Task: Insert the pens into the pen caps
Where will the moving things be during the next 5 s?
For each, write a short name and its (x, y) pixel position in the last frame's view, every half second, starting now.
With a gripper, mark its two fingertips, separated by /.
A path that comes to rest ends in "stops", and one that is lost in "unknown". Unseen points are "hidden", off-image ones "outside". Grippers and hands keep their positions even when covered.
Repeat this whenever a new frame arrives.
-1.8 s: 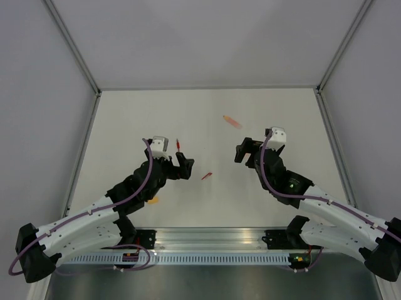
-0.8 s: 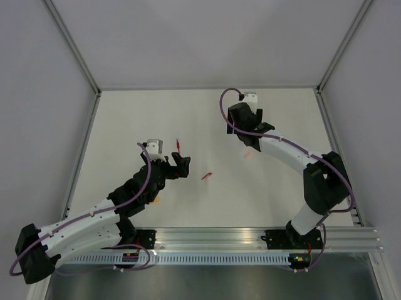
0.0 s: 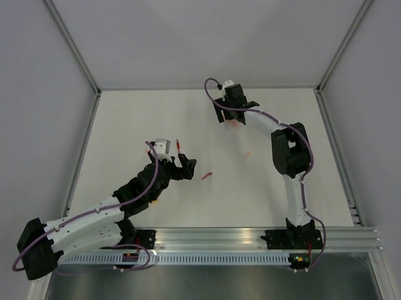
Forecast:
thick orange highlighter: (232, 122) (232, 122) (232, 122) (230, 129) (220, 145) (199, 145) (193, 153) (193, 158) (199, 167) (203, 176) (202, 180)
robot's left gripper: (175, 157)/(195, 159) (173, 157)/(192, 159) (173, 157)/(192, 159) (173, 157)/(192, 160) (185, 164)/(202, 169) (188, 161)/(202, 167) (189, 161)/(199, 165) (194, 163)/(195, 164) (202, 176)/(202, 177) (206, 185)/(206, 186) (206, 186)/(207, 193)
robot's right gripper: (222, 117)/(237, 111) (225, 122)/(238, 115) (228, 123)/(235, 119) (229, 129)/(232, 128) (216, 139)/(220, 139) (198, 143)/(202, 143) (192, 149)/(196, 149) (190, 152)/(195, 152) (202, 158)/(208, 154) (198, 167)/(199, 166) (195, 173)/(196, 173)

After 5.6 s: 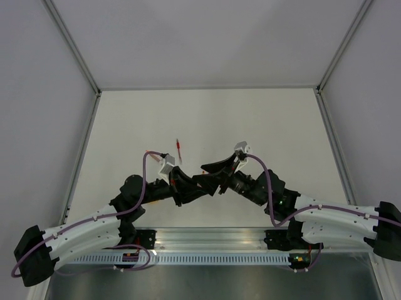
thick orange highlighter: (201, 184) (179, 161) (124, 161) (84, 164) (83, 171) (84, 172) (86, 171) (86, 171) (113, 165) (169, 162) (183, 166)
orange highlighter cap: (153, 200) (153, 200) (153, 200) (153, 200) (153, 200) hidden hidden hidden hidden hidden (195, 135)
robot's left gripper: (209, 188)/(209, 190) (186, 163)/(188, 164) (138, 144)/(139, 145) (96, 159)/(97, 159) (95, 166)/(96, 167) (98, 167)/(99, 167) (99, 166)/(100, 167) (99, 166)/(100, 167) (121, 162)/(123, 163) (179, 166)/(181, 166) (191, 171)/(193, 172)
robot's right gripper: (193, 176)/(201, 166) (211, 162)/(226, 157) (174, 184)/(184, 170) (154, 199)/(156, 182) (155, 206)/(157, 190) (152, 204)/(153, 192) (151, 202)/(153, 191) (150, 198)/(151, 192) (161, 185)/(162, 181) (189, 128)/(193, 126) (196, 133)/(201, 132)

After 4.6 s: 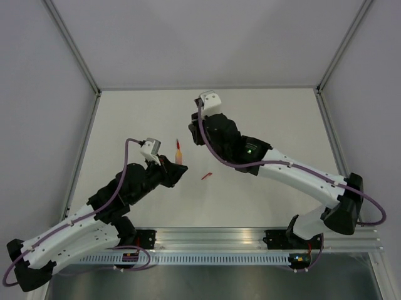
thick orange highlighter: (179, 162) (184, 166) (183, 168) (181, 168) (180, 170) hidden (175, 175) (179, 181) (185, 193) (187, 197) (187, 198)
orange highlighter cap: hidden (195, 135) (183, 139) (180, 145) (180, 151) (179, 161) (174, 162) (178, 169) (186, 183) (188, 188) (188, 189)
robot's left gripper: (185, 166)/(187, 166) (190, 170)/(192, 171) (190, 172)/(191, 173) (188, 172)/(190, 173) (188, 172)/(190, 173) (186, 178)/(188, 179) (183, 175)/(185, 177) (188, 182)/(189, 184) (196, 198)/(196, 201) (196, 202)/(196, 205) (196, 203)/(196, 206)
robot's right gripper: (192, 125)/(197, 123) (195, 134)/(199, 133) (181, 138)/(186, 137) (179, 144)/(184, 142) (177, 151)/(181, 149) (176, 161)/(182, 159) (171, 167)/(184, 163) (171, 173)/(194, 159) (188, 181)/(201, 162) (176, 192)/(184, 177) (175, 191)/(182, 178)

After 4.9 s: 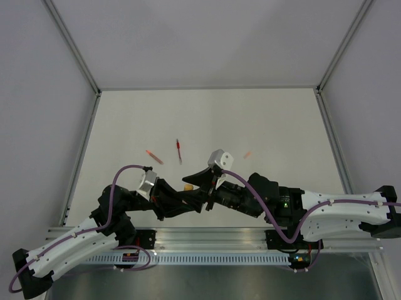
thick orange highlighter: (187, 198) (187, 198) (187, 199) (189, 197) (191, 198) (193, 195) (192, 190) (189, 187) (186, 186) (182, 186) (179, 187)
orange highlighter cap: (188, 189) (188, 189) (187, 189) (190, 186) (193, 189) (195, 186) (194, 179) (189, 175) (184, 174) (179, 174) (176, 178)
robot's left gripper: (196, 203)/(196, 206) (196, 203)/(196, 206) (196, 205)/(196, 208) (199, 201)/(199, 204) (201, 198)/(201, 201) (204, 196)/(204, 199) (203, 190)/(203, 193) (201, 185)/(201, 188) (195, 181)/(195, 183) (192, 182)/(192, 185) (190, 184)/(189, 187)
robot's right gripper: (175, 192)/(182, 178) (176, 189)/(181, 180) (176, 189)/(178, 186) (179, 185)/(180, 181) (183, 187)/(184, 184) (188, 182)/(190, 179) (186, 176)/(200, 160) (196, 199)/(206, 177) (180, 207)/(185, 190) (175, 202)/(178, 192) (173, 197)/(173, 195)

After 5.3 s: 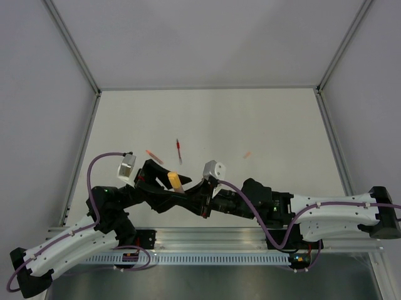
thick orange highlighter: (178, 188) (188, 186) (190, 188) (190, 189) (189, 190) (189, 190) (189, 189) (190, 186) (191, 183) (191, 180) (201, 169)
orange highlighter cap: (174, 180) (185, 178) (186, 180) (186, 182) (184, 184) (184, 183) (184, 183) (186, 181) (187, 178) (187, 175) (198, 163)
robot's left gripper: (192, 178)/(189, 193) (194, 174)/(194, 192) (189, 163)/(193, 180) (189, 163)/(194, 179) (188, 168)/(189, 172) (189, 169)/(189, 169) (190, 169)/(190, 169) (192, 168)/(192, 168) (193, 165)/(193, 165) (192, 163)/(192, 163) (189, 157)/(189, 157)
robot's right gripper: (174, 198)/(174, 196) (186, 196)/(187, 194) (189, 198)/(190, 196) (188, 200)/(189, 198) (188, 201)/(189, 199) (190, 199)/(191, 197) (190, 197)/(191, 195) (192, 196)/(194, 194) (196, 193)/(197, 191) (196, 190)/(198, 188) (196, 186)/(197, 184)

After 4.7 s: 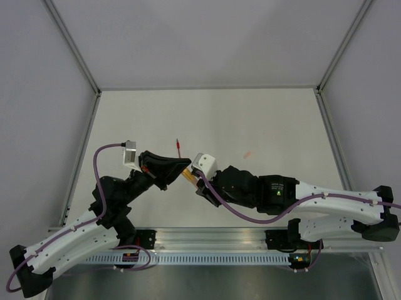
thick orange highlighter: (191, 178) (211, 160) (227, 140) (219, 141) hidden (219, 146) stops
orange highlighter cap: (187, 174) (209, 152) (226, 131) (217, 134) hidden (217, 140) stops
thin red pen: (179, 151) (179, 151) (179, 151) (179, 151) (179, 151) (179, 151) hidden hidden hidden (181, 156) (197, 163)
robot's left gripper: (193, 161)/(193, 161) (177, 155)/(178, 155) (173, 163)/(192, 167) (171, 167)/(190, 170) (168, 166)/(188, 169) (169, 167)/(189, 170) (175, 155)/(191, 154) (176, 159)/(186, 159) (177, 156)/(182, 156) (180, 157)/(180, 157) (204, 163)/(204, 163)
robot's right gripper: (197, 188)/(198, 186) (203, 179)/(205, 177) (226, 153)/(227, 152) (215, 153)/(217, 153) (217, 156)/(222, 156) (219, 153)/(226, 153) (219, 155)/(226, 155) (221, 153)/(227, 153) (221, 153)/(227, 153) (221, 153)/(228, 153) (217, 155)/(224, 154)

